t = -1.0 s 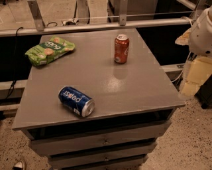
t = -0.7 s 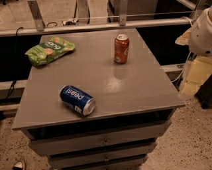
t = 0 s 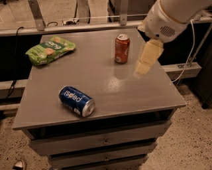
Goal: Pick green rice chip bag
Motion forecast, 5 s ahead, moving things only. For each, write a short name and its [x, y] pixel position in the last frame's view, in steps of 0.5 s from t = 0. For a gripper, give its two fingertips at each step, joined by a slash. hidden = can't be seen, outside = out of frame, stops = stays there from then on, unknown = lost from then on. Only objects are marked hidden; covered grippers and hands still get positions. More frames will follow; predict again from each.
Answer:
robot gripper: [137, 76]/[138, 28] [104, 66]/[110, 23] [87, 60]/[95, 21] [77, 57]/[86, 20] [62, 56]/[72, 24] [52, 60]/[62, 32] [44, 63]/[55, 37] [38, 66]/[50, 41] [35, 66]/[47, 43] [38, 62]/[46, 47] [40, 59]/[45, 50]

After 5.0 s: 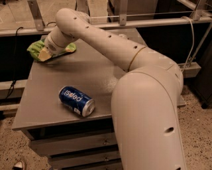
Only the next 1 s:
green rice chip bag: [51, 49] [58, 37] [66, 23]
robot gripper: [40, 59]/[45, 50] [49, 46]/[53, 39] [58, 31]/[62, 25]

